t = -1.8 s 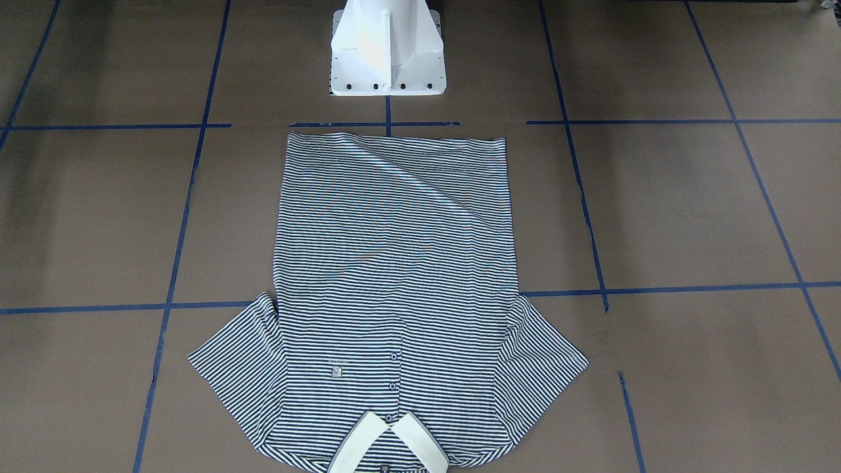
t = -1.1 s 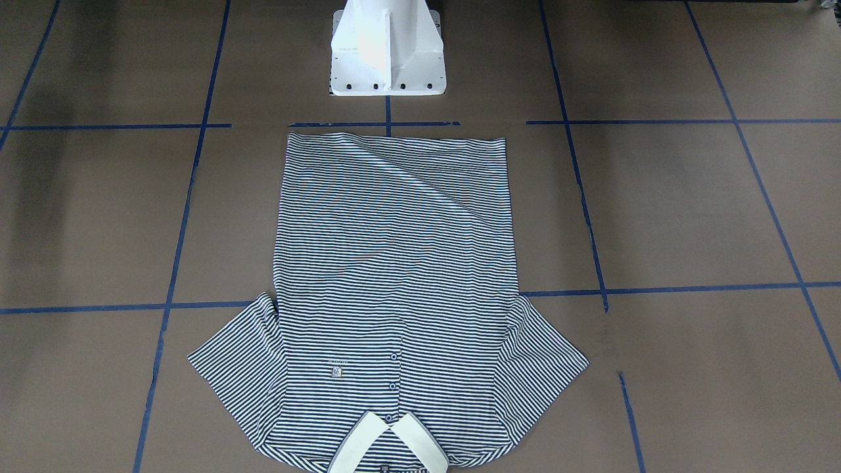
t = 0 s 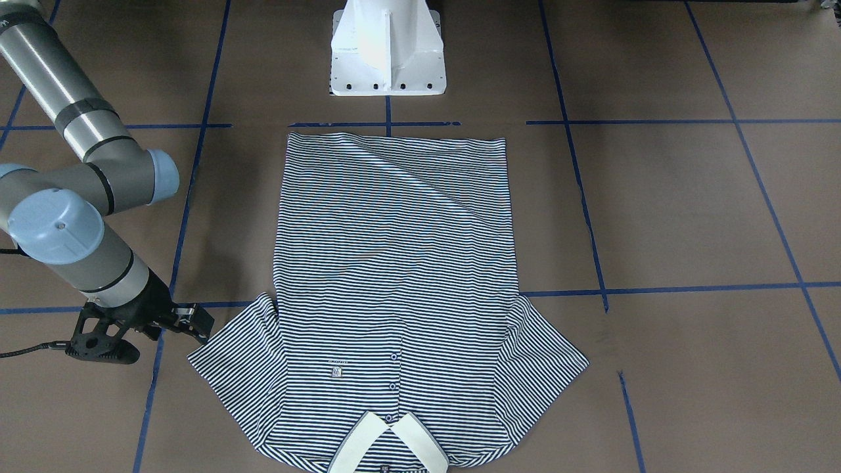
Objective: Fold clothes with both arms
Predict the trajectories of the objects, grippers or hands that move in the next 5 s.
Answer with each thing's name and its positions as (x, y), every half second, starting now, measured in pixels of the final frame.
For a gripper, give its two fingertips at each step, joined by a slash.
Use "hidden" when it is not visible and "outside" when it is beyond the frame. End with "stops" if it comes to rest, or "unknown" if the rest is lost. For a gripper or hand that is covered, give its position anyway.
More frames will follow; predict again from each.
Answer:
robot's left gripper: outside outside outside outside outside outside outside outside outside/(830, 182) (763, 282)/(711, 274) (645, 334)/(597, 334)
robot's right gripper: (205, 338)/(159, 335) (206, 362)/(169, 358) (208, 361)/(175, 357) (206, 359)/(190, 358) (211, 355)/(210, 355) (300, 337)/(300, 337) (364, 338)/(363, 338) (384, 340)/(353, 331) (362, 313)/(316, 304) (250, 274)/(208, 269) (169, 238)/(128, 238)

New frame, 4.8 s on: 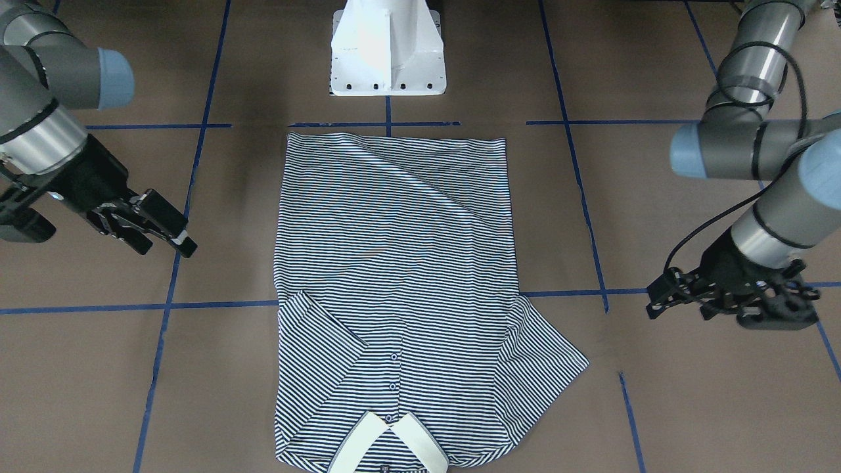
robot's left gripper: (703, 317)/(652, 315) (612, 353)/(568, 353) (605, 371)/(574, 372) (597, 369)/(570, 370) (595, 368)/(570, 368) (593, 367)/(571, 367) (587, 366)/(570, 366) (566, 364)/(565, 364) (512, 354)/(511, 354) (478, 363)/(477, 363) (476, 365)/(474, 365)
robot's right gripper: (194, 254)/(153, 251) (161, 234)/(120, 234) (168, 232)/(127, 232) (177, 237)/(136, 236) (179, 239)/(137, 238) (180, 238)/(138, 238) stops

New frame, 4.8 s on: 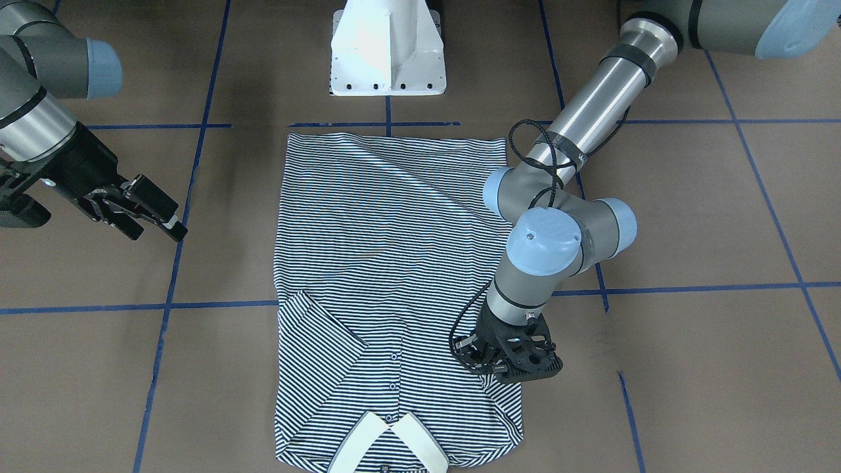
robot's left gripper: (479, 372)/(478, 372) (474, 327)/(451, 326) (465, 243)/(432, 236) (482, 216)/(449, 206) (488, 221)/(454, 212) (492, 223)/(458, 214) (494, 224)/(460, 216) (501, 228)/(466, 220) (513, 210)/(480, 205) (524, 168)/(497, 171) (520, 153)/(493, 158)
robot's right gripper: (183, 237)/(142, 236) (202, 227)/(162, 226) (313, 181)/(278, 177) (339, 141)/(309, 135) (315, 136)/(286, 125) (312, 136)/(286, 126) (306, 141)/(286, 132) (298, 141)/(292, 138) (300, 135)/(300, 135) stops

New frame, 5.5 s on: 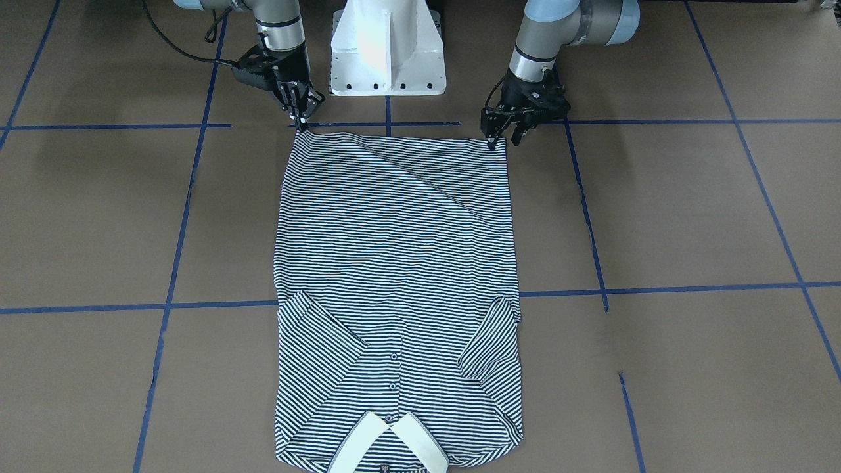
striped polo shirt: (397, 305) (397, 295) (397, 286) (397, 279) (395, 279) (394, 279) (395, 291) (396, 304) (397, 315) stops
robot's left gripper: (513, 147)/(490, 152) (502, 148)/(498, 149) (490, 131)/(489, 131) (474, 84)/(473, 84) (470, 72)/(470, 72) (481, 144)/(480, 144) (521, 257)/(520, 257) (540, 315)/(539, 315) (532, 337)/(531, 337) (530, 341)/(523, 343) (527, 335)/(515, 337)
robot's right gripper: (304, 132)/(303, 132) (304, 132)/(304, 132) (305, 121)/(305, 121) (302, 89)/(301, 89) (298, 83)/(298, 83) (294, 157)/(293, 157) (273, 278)/(272, 277) (261, 348)/(260, 348) (267, 373)/(267, 373) (276, 378)/(269, 375) (288, 345)/(253, 335)

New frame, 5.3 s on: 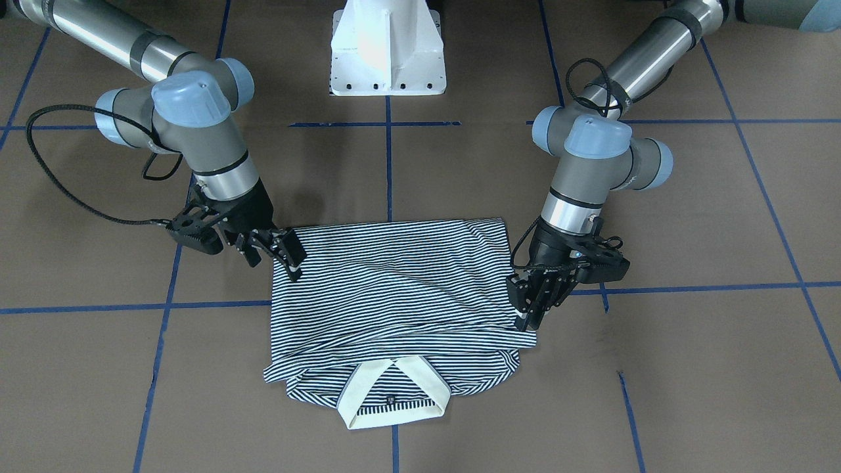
striped polo shirt: (397, 315) (397, 315) (393, 308) (379, 284) (365, 260) (352, 236) (340, 211) (328, 185) stops
robot's left gripper: (531, 330)/(519, 332) (526, 328)/(514, 330) (526, 328)/(514, 329) (527, 328)/(516, 329) (529, 328)/(517, 330) (526, 327)/(515, 328) (491, 288)/(480, 286) (500, 223)/(483, 219) (493, 172)/(458, 173) (477, 157)/(446, 168) (474, 160)/(450, 170)
robot's right gripper: (296, 280)/(258, 267) (304, 244)/(272, 229) (295, 243)/(276, 231) (289, 239)/(284, 236) (285, 215)/(284, 214) (282, 116)/(281, 116) (285, 64)/(276, 60) (303, 64)/(271, 51) (305, 120)/(263, 108) (300, 173)/(255, 161) (295, 191)/(249, 178)

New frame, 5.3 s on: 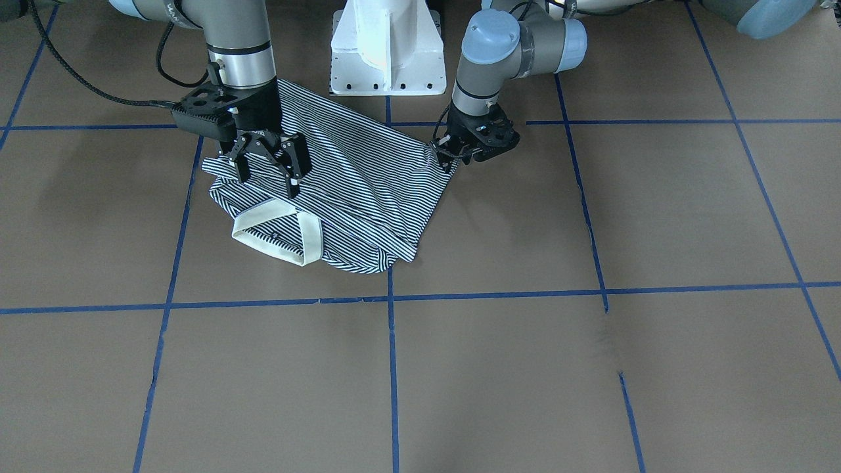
striped polo shirt: (327, 184) (327, 184) (327, 184) (353, 202) (386, 227) (415, 249) (425, 262) stops
robot's left gripper: (463, 165)/(445, 172) (460, 163)/(444, 170) (457, 159)/(443, 165) (460, 167)/(459, 168) (496, 217)/(494, 217) (521, 336)/(520, 336) (542, 352)/(517, 356) (554, 324)/(530, 326) stops
robot's right gripper: (293, 196)/(248, 182) (291, 199)/(246, 184) (289, 202)/(244, 187) (287, 206)/(242, 190) (285, 208)/(241, 191) (284, 210)/(240, 193) (311, 212)/(267, 200) (370, 192)/(331, 183) (393, 180)/(359, 169) (382, 177)/(353, 167) (376, 176)/(360, 170)

